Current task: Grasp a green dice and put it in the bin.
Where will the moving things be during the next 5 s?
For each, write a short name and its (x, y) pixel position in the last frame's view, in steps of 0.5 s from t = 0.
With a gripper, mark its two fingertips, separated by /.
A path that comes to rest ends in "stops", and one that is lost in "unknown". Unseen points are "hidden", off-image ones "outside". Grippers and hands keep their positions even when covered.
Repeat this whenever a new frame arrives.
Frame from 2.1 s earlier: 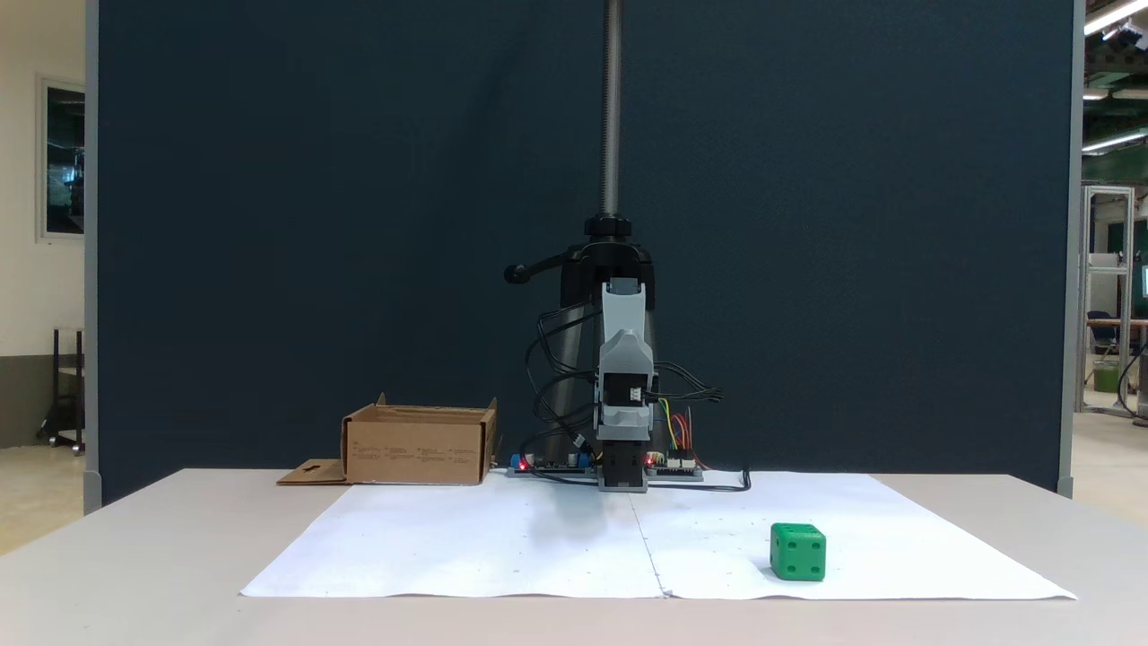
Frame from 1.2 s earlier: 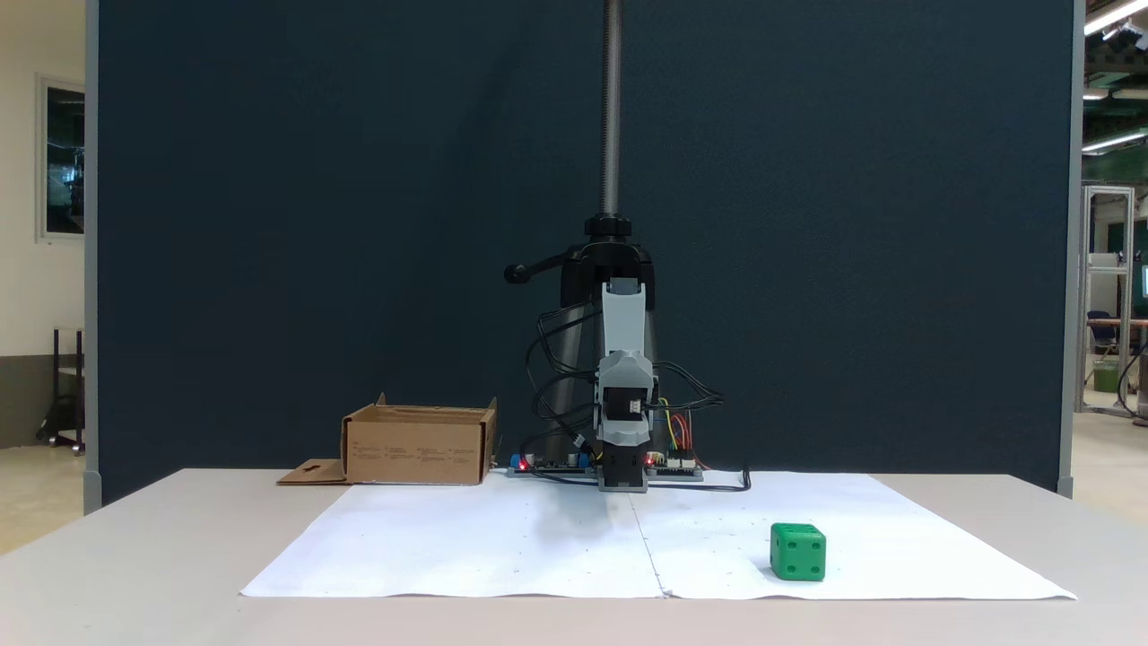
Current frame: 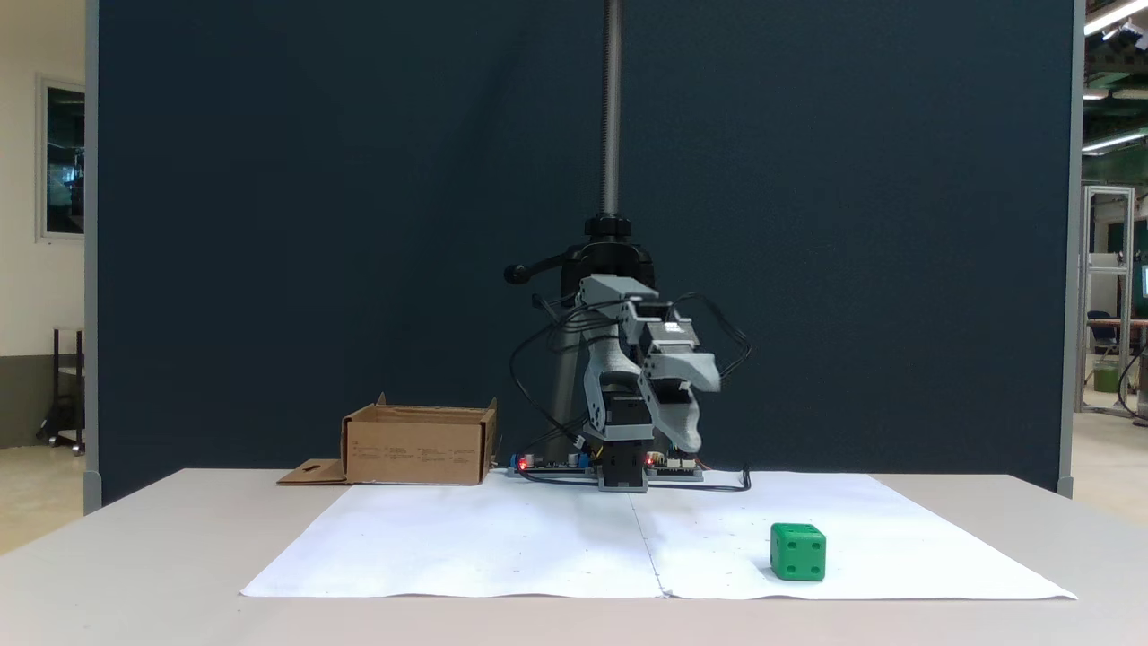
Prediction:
gripper: (724, 382)/(710, 427) (732, 459)/(710, 466) (725, 474)/(721, 478) (777, 499)/(765, 499) (801, 526)/(786, 522) (814, 538)/(799, 534) (830, 549)/(812, 544) (837, 568)/(817, 560) (835, 576)/(817, 568) (830, 581)/(815, 573) (824, 581)/(813, 575)

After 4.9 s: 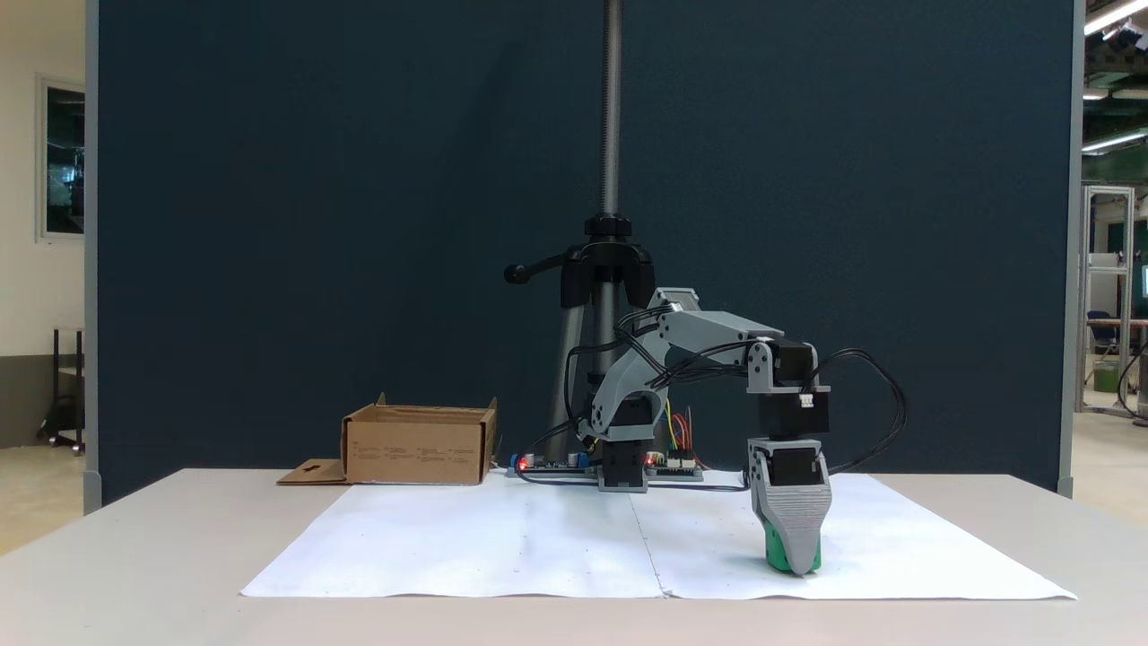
green dice: (793, 545) (753, 515) (587, 407) (464, 347) (420, 340) (413, 365) (419, 388) (425, 400) hidden hidden hidden
gripper: (826, 581)/(815, 575) (777, 555)/(773, 547) (565, 426)/(587, 435) (405, 339)/(432, 354) (373, 334)/(396, 347) (373, 367)/(396, 376) (385, 398)/(408, 404) (368, 396)/(414, 406) (327, 325)/(365, 354) (352, 215)/(379, 270) (576, 329)/(584, 383)

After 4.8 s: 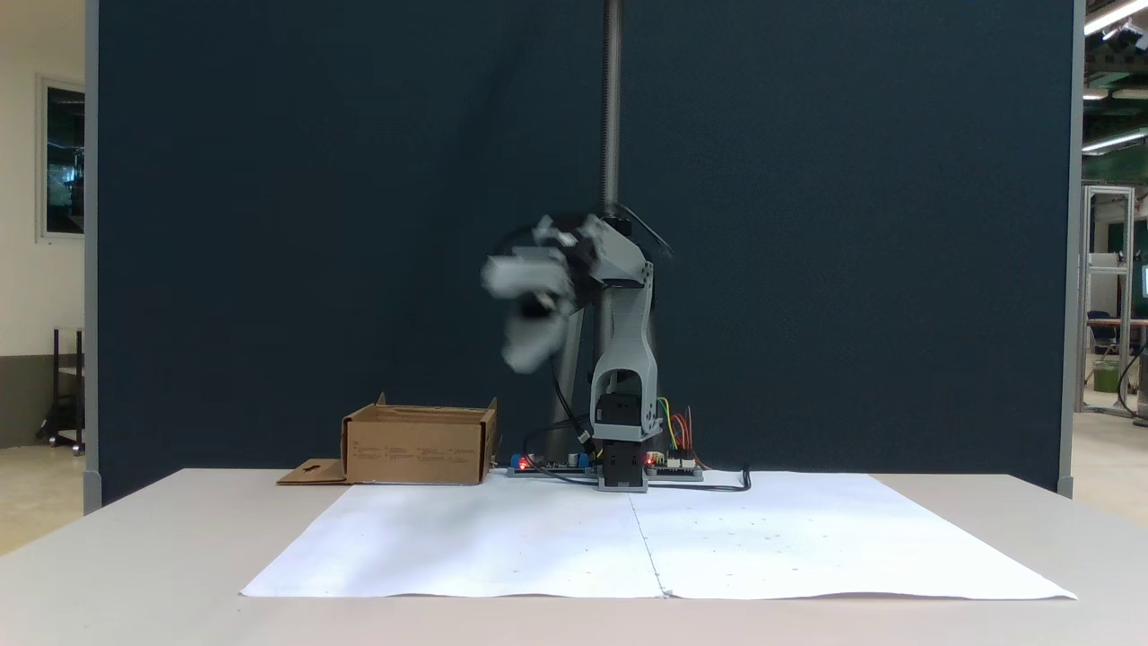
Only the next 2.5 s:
gripper: (477, 273)/(496, 331) (628, 393)/(628, 441) (631, 455)/(630, 497) (633, 374)/(634, 432) (632, 324)/(633, 382) (632, 322)/(633, 382)

